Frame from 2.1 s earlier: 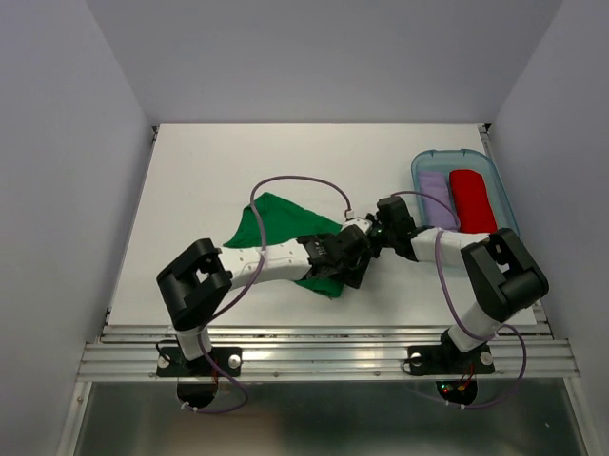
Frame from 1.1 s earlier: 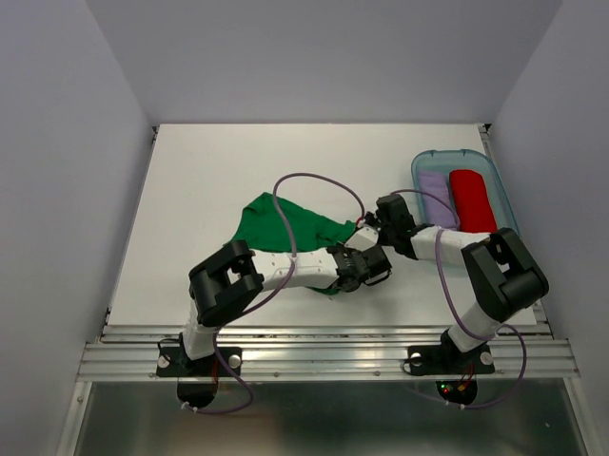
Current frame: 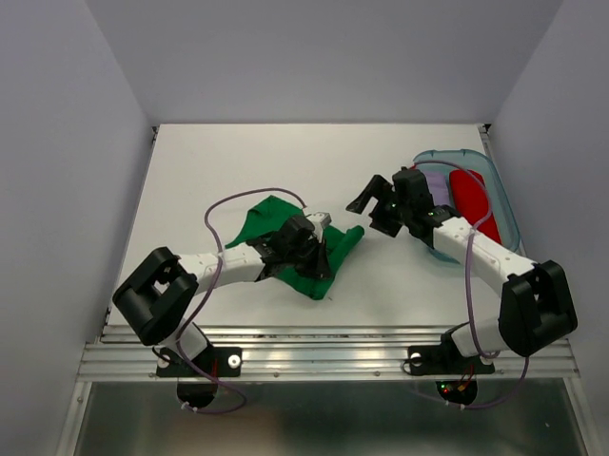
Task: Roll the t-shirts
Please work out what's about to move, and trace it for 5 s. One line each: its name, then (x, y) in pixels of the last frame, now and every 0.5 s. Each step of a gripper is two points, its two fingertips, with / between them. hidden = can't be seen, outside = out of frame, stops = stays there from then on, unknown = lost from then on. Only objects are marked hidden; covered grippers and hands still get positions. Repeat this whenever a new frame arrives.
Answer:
robot's left gripper: (331, 275)/(332, 275) (326, 276)/(327, 276) (324, 275)/(324, 275) (321, 273)/(321, 273) (304, 275)/(322, 272) (297, 261)/(301, 260) (302, 272)/(302, 272) (297, 275)/(297, 275) (303, 260)/(303, 260) (310, 283)/(319, 288) (308, 288)/(318, 294)
robot's right gripper: (347, 208)/(369, 224) (348, 211)/(369, 224) (351, 236)/(351, 236) (341, 245)/(341, 245) (327, 242)/(327, 242) (326, 241)/(326, 241) (328, 232)/(328, 232) (329, 231)/(329, 231) (346, 233)/(347, 234) (349, 251)/(352, 252) (348, 250)/(352, 252)

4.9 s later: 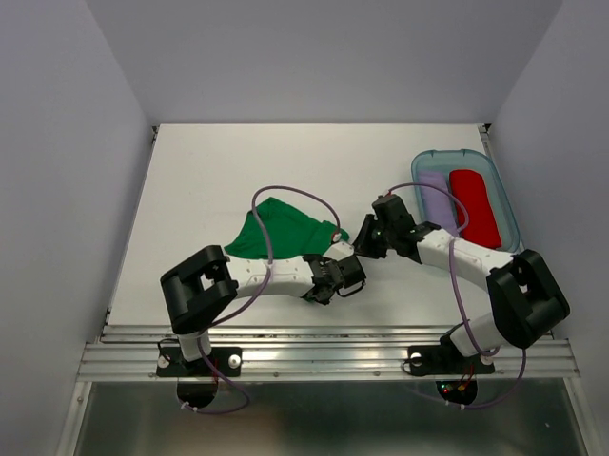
green t-shirt: (290, 247) (290, 248) (290, 248) (290, 249) (290, 249) (290, 249) (291, 249) (291, 249) (292, 251) (293, 256) (292, 260)
robot's left gripper: (308, 288)/(318, 293) (315, 288)/(315, 288) (319, 281)/(319, 281) (322, 282)/(322, 282) (310, 267)/(337, 277) (317, 277)/(340, 288) (312, 277)/(329, 285) (308, 276)/(319, 281) (319, 277)/(320, 277) stops
robot's right gripper: (349, 250)/(352, 252) (338, 251)/(360, 262) (323, 244)/(342, 257) (325, 248)/(325, 248) (323, 245)/(324, 246) (324, 246)/(324, 247) (323, 246)/(324, 247) (323, 246)/(324, 247) (321, 242)/(329, 249) (322, 228)/(338, 239) (327, 221)/(344, 231)

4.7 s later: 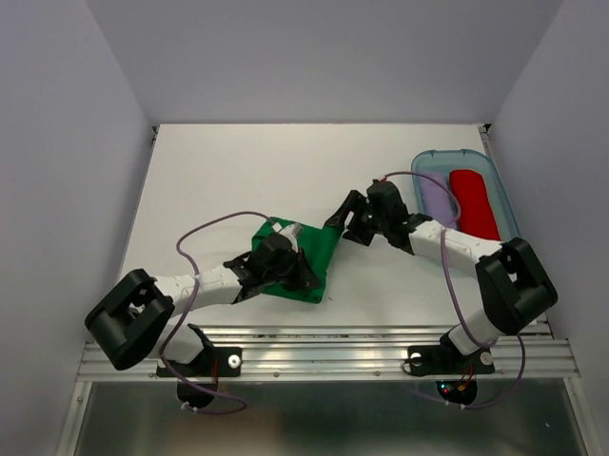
green t-shirt: (294, 260) (290, 260) (287, 260) (285, 259) (281, 259) (280, 259) (280, 259) (280, 260) (288, 263) (301, 267) (315, 269)
robot's left gripper: (320, 283)/(321, 283) (313, 280)/(313, 279) (307, 280)/(307, 280) (305, 280)/(305, 279) (289, 280)/(307, 268) (272, 272)/(290, 263) (285, 267)/(285, 267) (283, 281)/(283, 281) (279, 262)/(279, 262) stops
robot's right gripper: (325, 224)/(342, 235) (327, 222)/(345, 232) (326, 226)/(332, 229) (314, 243)/(314, 243) (301, 240)/(301, 240) (292, 242)/(292, 242) (291, 241)/(291, 241) (286, 229)/(286, 229) (289, 231)/(289, 231) (323, 244)/(323, 244) (338, 248)/(338, 248)

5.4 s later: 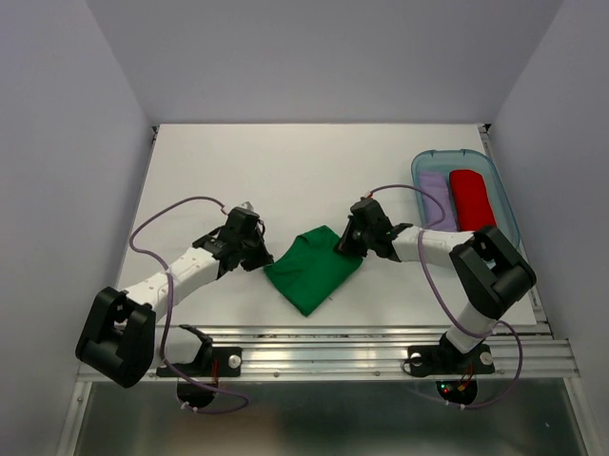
green t-shirt: (315, 269) (315, 269) (315, 261) (316, 250) (320, 247) (323, 246) (323, 246) (328, 245) (333, 244) stops
robot's left gripper: (272, 260)/(272, 260) (270, 266)/(270, 266) (273, 268)/(273, 268) (268, 251)/(268, 251) (296, 243)/(309, 244) (313, 273)/(329, 284) (308, 277)/(321, 287) (317, 271)/(317, 271) (335, 271)/(335, 271) (336, 275)/(336, 275) (316, 264)/(340, 277)
robot's right gripper: (338, 248)/(338, 248) (337, 248)/(337, 248) (336, 245)/(336, 245) (337, 226)/(337, 226) (353, 207)/(372, 213) (383, 230)/(402, 240) (382, 229)/(401, 240) (379, 235)/(397, 246) (360, 245)/(378, 261) (348, 240)/(360, 253) (348, 235)/(350, 237)

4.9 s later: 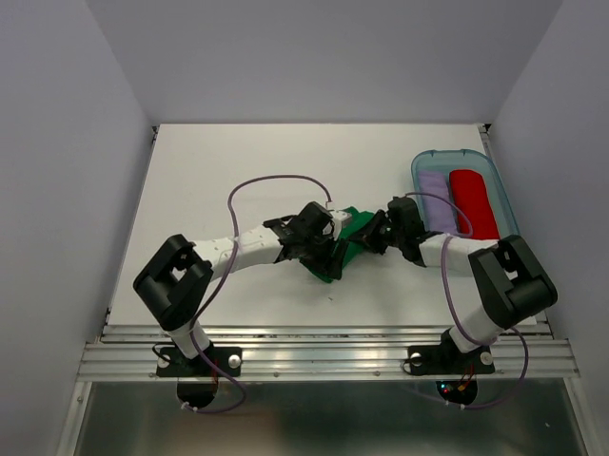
robot's left gripper: (325, 269)/(341, 278) (326, 257)/(352, 275) (320, 258)/(343, 277) (326, 256)/(339, 268) (336, 258)/(339, 260) (340, 261)/(343, 262) (334, 261)/(336, 262) (327, 261)/(330, 261) (325, 259)/(327, 259) (299, 241)/(321, 245) (317, 226)/(317, 226)
robot's right gripper: (348, 239)/(350, 240) (348, 235)/(350, 237) (348, 235)/(350, 238) (347, 233)/(350, 236) (343, 230)/(357, 242) (350, 219)/(370, 235) (356, 213)/(377, 228) (363, 219)/(365, 220) (353, 221)/(354, 221) (346, 217)/(346, 217) (348, 210)/(348, 210)

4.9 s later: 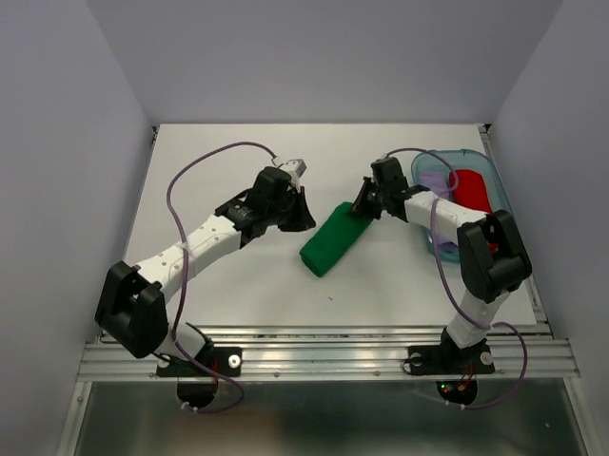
green t-shirt: (336, 239) (337, 240) (337, 246) (332, 251) (330, 255) (333, 267) (335, 272) stops
translucent blue bin: (465, 205) (465, 205) (465, 205) (465, 205) (465, 205) (465, 205) (465, 205) (464, 205) (451, 203) (420, 196) (402, 193)
rolled purple t-shirt: (439, 209) (439, 209) (439, 209) (439, 209) (439, 209) (439, 209) (439, 209) (439, 209) (428, 208) (402, 207) (387, 207)
rolled red t-shirt: (475, 211) (475, 211) (475, 211) (475, 211) (475, 211) (475, 211) (474, 211) (473, 211) (460, 207) (427, 198) (409, 193)
robot's left gripper: (315, 223)/(315, 223) (323, 247)/(323, 247) (310, 251)/(310, 251) (300, 240)/(300, 240) (298, 245)/(298, 245) (291, 265)/(291, 265) (284, 232)/(290, 231) (275, 228)/(282, 227) (270, 232)/(278, 231) (263, 232)/(271, 231) (257, 235)/(266, 232)
robot's right gripper: (348, 212)/(348, 212) (351, 210)/(351, 210) (359, 229)/(359, 229) (368, 229)/(368, 229) (362, 253)/(362, 253) (361, 269)/(361, 269) (375, 214)/(390, 218) (410, 173)/(432, 183) (397, 161)/(417, 169) (351, 173)/(371, 177) (325, 200)/(346, 199)

